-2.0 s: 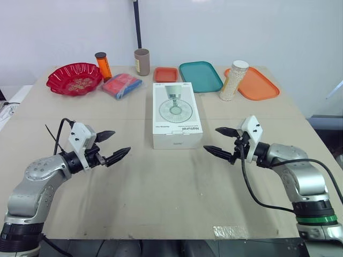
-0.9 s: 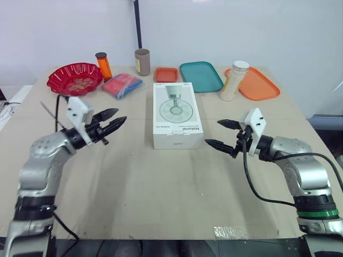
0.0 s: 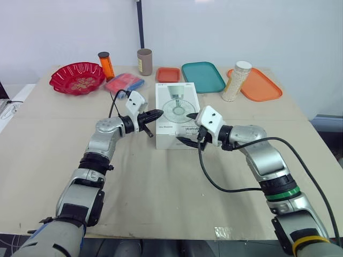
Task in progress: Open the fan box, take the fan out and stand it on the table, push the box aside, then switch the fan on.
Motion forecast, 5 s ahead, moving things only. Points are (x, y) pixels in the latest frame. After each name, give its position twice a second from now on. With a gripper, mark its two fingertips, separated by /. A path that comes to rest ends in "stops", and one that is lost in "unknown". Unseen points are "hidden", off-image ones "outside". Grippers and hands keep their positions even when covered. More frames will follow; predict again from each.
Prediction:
right gripper: (186, 116)/(176, 137) (186, 112)/(176, 134) (188, 109)/(178, 131) (188, 111)/(179, 133) (190, 109)/(180, 131) (193, 106)/(182, 127) (190, 112)/(181, 135) (189, 115)/(180, 137) (190, 114)/(181, 135) (191, 112)/(181, 133) (196, 97)/(183, 118)

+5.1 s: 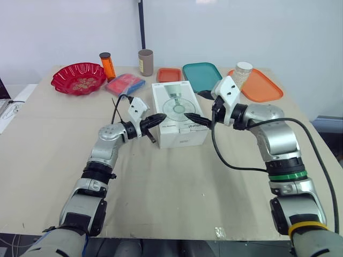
right gripper: (197, 93)/(184, 114) (203, 112)/(191, 132) (204, 133)/(195, 154) (200, 152)/(194, 174) (196, 141)/(190, 162) (192, 131)/(185, 150) (190, 124)/(182, 143) (188, 121)/(179, 139) (184, 128)/(180, 137) (189, 136)/(189, 138) (203, 137)/(203, 139)

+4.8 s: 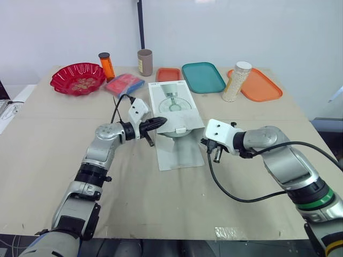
white fan box: (176, 116) (176, 116) (172, 117) (169, 117) (166, 117) stops
mint green desk fan: (175, 118) (175, 118) (172, 119) (168, 119) (166, 119) stops
left gripper: (167, 119)/(167, 120) (167, 119)/(167, 120) (162, 117)/(162, 119) (158, 116)/(158, 117) (153, 115)/(153, 116) (153, 115)/(153, 116) (151, 115)/(151, 117) (160, 130)/(160, 132) (153, 142)/(153, 143) (129, 135)/(129, 137) (136, 130)/(136, 132)
right gripper: (201, 140)/(200, 142) (206, 133)/(206, 135) (198, 137)/(197, 138) (192, 138)/(192, 140) (189, 140)/(189, 142) (190, 140)/(190, 142) (183, 124)/(183, 125) (181, 118)/(181, 120) stops

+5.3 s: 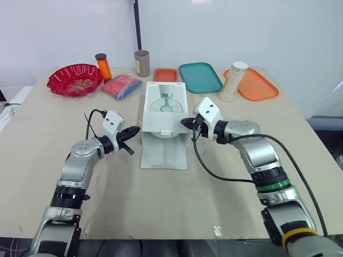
white fan box: (166, 117) (168, 117) (169, 117) (166, 118) (167, 118) (169, 117) (171, 117) (171, 117) (171, 117) (172, 117) (174, 117)
mint green desk fan: (166, 119) (168, 119) (169, 119) (166, 119) (167, 119) (169, 119) (171, 119) (171, 119) (171, 119) (172, 119) (174, 119)
left gripper: (140, 127)/(140, 128) (143, 129)/(144, 131) (147, 132)/(147, 134) (149, 140)/(150, 142) (155, 151)/(155, 153) (159, 146)/(158, 150) (163, 142)/(162, 147) (169, 139)/(168, 144) (170, 135)/(169, 140) (170, 131)/(169, 136) (173, 131)/(171, 135)
right gripper: (181, 120)/(181, 122) (184, 120)/(184, 122) (183, 120)/(183, 121) (169, 116)/(169, 117) (168, 114)/(168, 116) (175, 112)/(175, 114) (180, 111)/(180, 112) stops

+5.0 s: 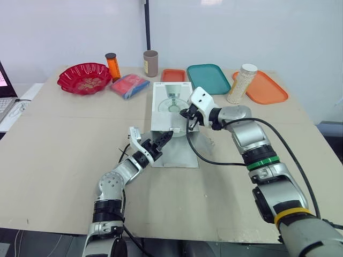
mint green desk fan: (174, 119) (173, 119) (173, 119) (172, 119) (172, 119) (172, 119) (172, 119) (172, 119) (171, 120) (170, 122) (169, 125)
left gripper: (173, 131)/(171, 135) (176, 139)/(174, 144) (179, 148)/(177, 152) (178, 148)/(176, 152) (176, 146)/(174, 151) (173, 136)/(171, 142) (178, 132)/(177, 138) (178, 132)/(177, 137) (175, 134)/(174, 139) (172, 138)/(171, 142) (169, 143)/(168, 147)

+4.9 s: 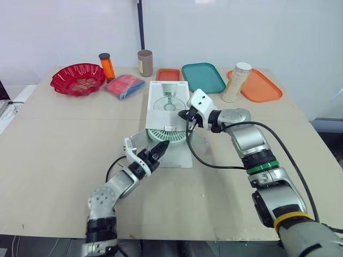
mint green desk fan: (169, 124) (169, 128) (169, 129) (168, 133) (166, 145) (165, 146) (161, 147) (159, 147) (159, 147) (161, 149) (164, 155)
left gripper: (169, 140)/(168, 144) (167, 145)/(164, 152) (163, 138)/(159, 150) (162, 142)/(159, 151) (159, 154)/(155, 164) (159, 159)/(152, 174) (147, 173)/(143, 180) (139, 171)/(136, 176) (141, 155)/(136, 163) (147, 155)/(143, 163) (151, 163)/(147, 170)

